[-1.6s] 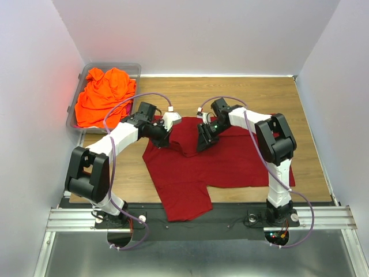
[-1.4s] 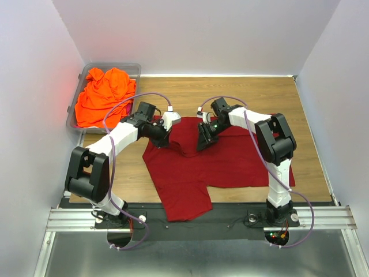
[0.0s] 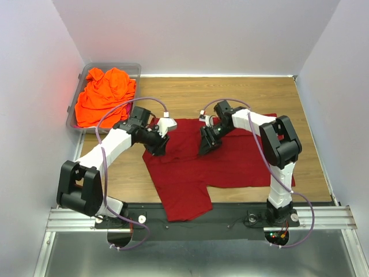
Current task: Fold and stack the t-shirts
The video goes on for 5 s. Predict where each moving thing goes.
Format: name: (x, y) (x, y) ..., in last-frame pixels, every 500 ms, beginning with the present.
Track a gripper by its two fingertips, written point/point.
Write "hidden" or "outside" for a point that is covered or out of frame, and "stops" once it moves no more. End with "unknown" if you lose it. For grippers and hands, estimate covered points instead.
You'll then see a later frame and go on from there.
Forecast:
dark red t-shirt: (212, 160) (212, 155) (212, 150) (212, 145) stops
left gripper: (154, 156)/(164, 155) (154, 140)/(162, 139) (154, 124)/(161, 124) (154, 113)/(160, 114) (154, 137)/(160, 138) (153, 157)/(161, 155) (152, 158)/(161, 156) (152, 159)/(160, 158) (152, 158)/(160, 158) (152, 164)/(161, 163) (154, 174)/(161, 172)
right gripper: (199, 154)/(205, 154) (218, 140)/(225, 140) (237, 126)/(245, 126) (255, 117)/(263, 116) (261, 138)/(269, 136) (270, 158)/(278, 160) (272, 161)/(282, 165) (273, 163)/(287, 169) (275, 163)/(289, 169) stops

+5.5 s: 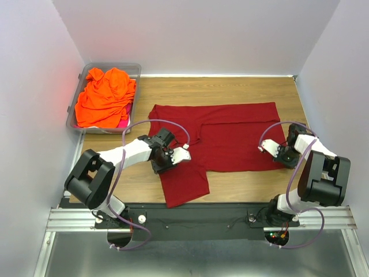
dark red t-shirt: (212, 145) (210, 148) (210, 141) (211, 133) (210, 132) (210, 132) (210, 132) (210, 132) (209, 134) stops
left gripper: (157, 174)/(161, 172) (150, 176)/(153, 174) (148, 159)/(151, 157) (147, 141)/(151, 140) (147, 135)/(151, 134) (145, 137)/(151, 139) (141, 147)/(148, 148) (145, 148)/(152, 149) (143, 152)/(147, 152) (140, 157)/(147, 157) (145, 169)/(155, 169)
right gripper: (279, 163)/(290, 167) (285, 168)/(291, 171) (287, 152)/(291, 154) (286, 137)/(290, 139) (279, 130)/(283, 132) (276, 128)/(283, 130) (281, 141)/(288, 139) (275, 146)/(282, 144) (278, 147)/(283, 146) (266, 149)/(274, 147) (219, 153)/(226, 151)

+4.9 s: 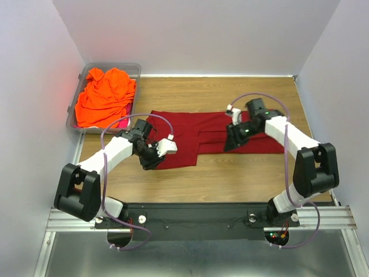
left gripper: (145, 169)/(155, 168) (146, 171)/(157, 170) (148, 170)/(158, 170) (147, 158)/(153, 157) (145, 129)/(148, 127) (151, 119)/(153, 118) (152, 117)/(155, 116) (155, 124)/(159, 123) (159, 130)/(163, 129) (162, 135)/(167, 134) (165, 138)/(170, 139)
right gripper: (224, 151)/(232, 149) (197, 161)/(205, 160) (191, 164)/(197, 162) (188, 153)/(193, 152) (188, 124)/(192, 124) (191, 124)/(195, 124) (194, 123)/(198, 123) (195, 126)/(200, 126) (213, 126)/(218, 126) (230, 126)/(237, 125) (243, 130)/(250, 129)

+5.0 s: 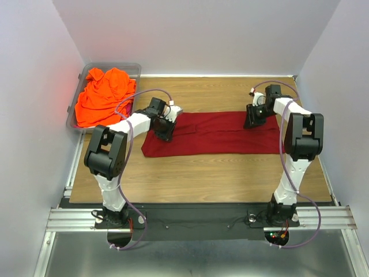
dark red t-shirt: (212, 133) (209, 137) (204, 143) (200, 147) (199, 142) (199, 141) (199, 134) (199, 130) stops
left gripper: (164, 140)/(170, 141) (171, 108)/(175, 109) (176, 116)/(181, 117) (181, 122)/(187, 122) (183, 115)/(189, 115) (177, 108)/(183, 109) (176, 104)/(183, 105) (171, 118)/(179, 118) (160, 158)/(172, 155) (156, 190)/(172, 189) (162, 193)/(179, 193)
right gripper: (244, 128)/(251, 127) (219, 157)/(226, 155) (219, 159)/(226, 157) (217, 154)/(224, 153) (211, 129)/(220, 127) (210, 112)/(218, 112) (207, 104)/(215, 104) (211, 112)/(221, 114) (225, 144)/(238, 150) (231, 175)/(246, 181) (225, 185)/(242, 187)

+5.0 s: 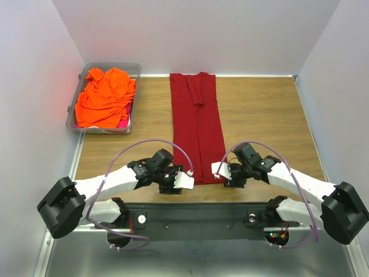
dark red t-shirt: (199, 130) (199, 130) (198, 129) (197, 137) (197, 129) (196, 124) stops
left gripper: (162, 193)/(179, 193) (167, 188)/(182, 188) (167, 184)/(174, 182) (164, 189)/(171, 188) (161, 168)/(168, 165) (162, 143)/(169, 140) (163, 129)/(170, 127) (159, 125)/(169, 122) (160, 144)/(174, 141) (162, 159)/(177, 157) (162, 158)/(174, 156)
right gripper: (225, 185)/(242, 187) (225, 184)/(232, 185) (224, 178)/(228, 181) (225, 185)/(231, 188) (221, 168)/(225, 171) (218, 143)/(223, 145) (216, 129)/(221, 130) (217, 123)/(228, 128) (217, 138)/(231, 144) (216, 152)/(230, 157) (218, 150)/(228, 154)

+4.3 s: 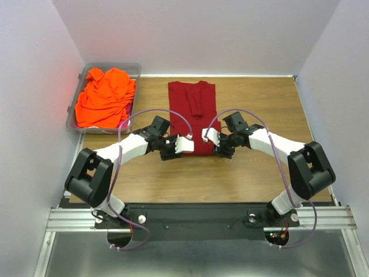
dark red t-shirt: (195, 120) (195, 122) (195, 123) (195, 130) (200, 150) (197, 147) (196, 144) (196, 143) (197, 143) (197, 143) (197, 140)
left gripper: (163, 160)/(178, 158) (162, 158)/(175, 156) (161, 157)/(172, 155) (160, 162)/(168, 160) (156, 168)/(164, 168) (165, 137)/(170, 137) (170, 129)/(174, 130) (169, 129)/(174, 131) (168, 130)/(174, 133) (169, 125)/(177, 127) (171, 121)/(179, 122)
right gripper: (215, 152)/(230, 158) (217, 151)/(229, 155) (219, 149)/(228, 153) (223, 152)/(228, 155) (226, 160)/(231, 163) (223, 137)/(227, 138) (218, 130)/(222, 130) (218, 130)/(224, 128) (218, 129)/(227, 126) (215, 120)/(225, 117) (212, 115)/(222, 114)

